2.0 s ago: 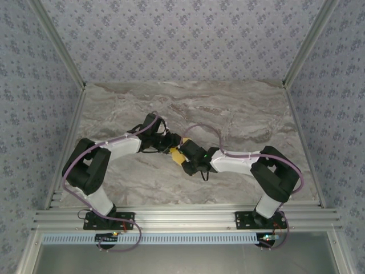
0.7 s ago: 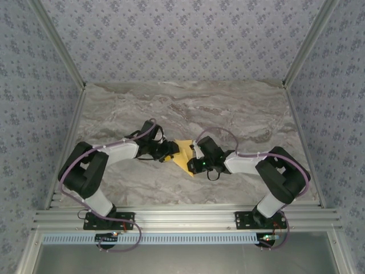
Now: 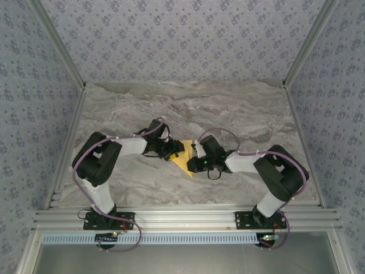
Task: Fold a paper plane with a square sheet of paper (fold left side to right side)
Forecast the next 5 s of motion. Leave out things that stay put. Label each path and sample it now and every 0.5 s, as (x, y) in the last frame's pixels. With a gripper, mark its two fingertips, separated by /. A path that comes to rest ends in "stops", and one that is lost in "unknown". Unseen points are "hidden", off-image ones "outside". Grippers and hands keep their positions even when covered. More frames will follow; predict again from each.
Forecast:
robot's left gripper: (178, 156)/(184, 152) (178, 156)/(184, 152) (178, 156)/(184, 152) (178, 156)/(184, 152) (178, 156)/(184, 152) (178, 156)/(184, 152) (178, 156)/(184, 152) (178, 156)/(184, 152) (185, 148)/(188, 146) (185, 152)/(187, 151) (184, 153)/(186, 152)
robot's right gripper: (187, 167)/(189, 167) (187, 163)/(191, 163) (186, 153)/(190, 154) (187, 153)/(188, 153) (190, 154)/(191, 154) stops

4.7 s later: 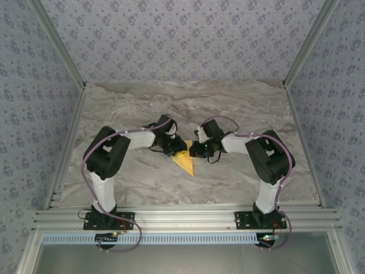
robot's left gripper: (184, 153)/(186, 151) (184, 153)/(186, 152) (184, 153)/(186, 152) (184, 153)/(186, 152) (184, 153)/(186, 152) (184, 154)/(185, 153) (184, 154)/(185, 153) (184, 154)/(186, 153) (183, 154)/(185, 153) (187, 156)/(188, 155) (188, 161)/(189, 161)
robot's right gripper: (189, 155)/(190, 156) (191, 148)/(195, 149) (182, 163)/(186, 164) (183, 169)/(187, 170) (185, 171)/(188, 171) (187, 174)/(190, 174) (194, 182)/(196, 182) (189, 168)/(190, 168) stops

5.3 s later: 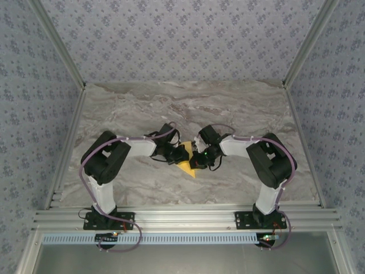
yellow paper sheet: (184, 157) (184, 157) (184, 156) (185, 157) (185, 158) (185, 158) (186, 155) (186, 142) (187, 128) stops
robot's left gripper: (187, 161)/(188, 160) (183, 153)/(184, 152) (176, 140)/(177, 140) (164, 131)/(168, 129) (168, 142)/(173, 139) (177, 148)/(181, 145) (185, 142)/(185, 141) (184, 116)/(184, 116) (186, 110)/(186, 110) (188, 108)/(188, 108) (164, 114)/(170, 110)
robot's right gripper: (191, 169)/(191, 169) (191, 169)/(192, 169) (192, 169)/(193, 169) (191, 170)/(192, 170) (192, 151)/(202, 150) (198, 153)/(208, 153) (201, 150)/(214, 154) (201, 138)/(207, 143) (194, 137)/(197, 142) (190, 133)/(190, 134) (193, 134)/(194, 134)

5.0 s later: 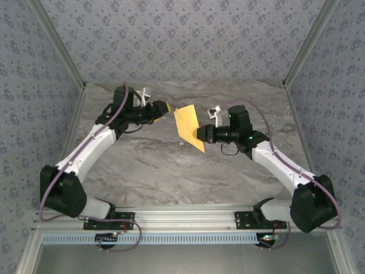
yellow paper sheet: (189, 126) (197, 138) (194, 148) (192, 155) (194, 155) (192, 154) (189, 154) (189, 154) (190, 155) stops
robot's left gripper: (164, 114)/(170, 109) (136, 121)/(146, 117) (130, 126)/(142, 122) (146, 140)/(156, 134) (172, 149)/(181, 143) (185, 146)/(187, 145) (184, 143)/(184, 143) (184, 144)/(184, 144) (184, 144)/(184, 144) (180, 147)/(184, 146) (173, 144)/(181, 145)
robot's right gripper: (193, 134)/(194, 134) (201, 142)/(203, 141) (196, 153)/(198, 150) (179, 167)/(195, 155) (201, 147)/(218, 147) (207, 147)/(221, 150) (200, 146)/(210, 148) (195, 144)/(199, 146) (195, 146)/(196, 147) (197, 149)/(197, 149) (200, 152)/(200, 152)

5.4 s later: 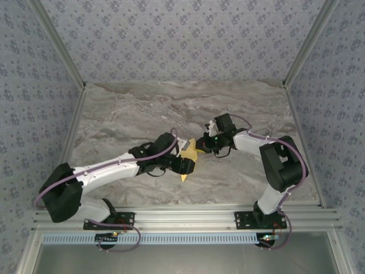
robot's left gripper: (183, 163)/(193, 167) (182, 167)/(194, 173) (179, 168)/(189, 174) (183, 170)/(189, 174) (184, 171)/(187, 173) (185, 173)/(187, 175) (186, 174)/(187, 175) (183, 173)/(184, 174) (182, 173)/(183, 173) stops
robot's right gripper: (194, 149)/(194, 149) (194, 150)/(194, 150) (194, 151)/(194, 151) (193, 152)/(193, 152) (193, 151)/(194, 152) (194, 152)/(194, 152) (194, 152)/(195, 152) (201, 137)/(210, 142) (203, 151)/(212, 155) (193, 156)/(200, 158) (184, 157)/(191, 159)

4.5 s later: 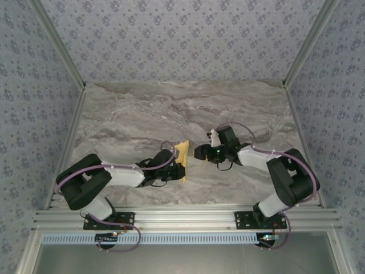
robot's left gripper: (184, 172)/(184, 172) (183, 171)/(183, 171) (183, 171)/(183, 171) (182, 171)/(184, 171) (177, 166)/(182, 164) (169, 159)/(172, 156) (175, 158)/(177, 156) (177, 157)/(179, 155) (178, 155)/(178, 155) (176, 154)/(176, 154) (175, 155)/(175, 155)
robot's right gripper: (193, 156)/(201, 158) (184, 157)/(191, 159) (180, 156)/(187, 158) (180, 156)/(186, 158) (180, 156)/(186, 158) (180, 156)/(186, 158) (180, 156)/(186, 158) (180, 156)/(186, 158) (180, 156)/(186, 158) (181, 154)/(187, 157) (180, 150)/(186, 154)

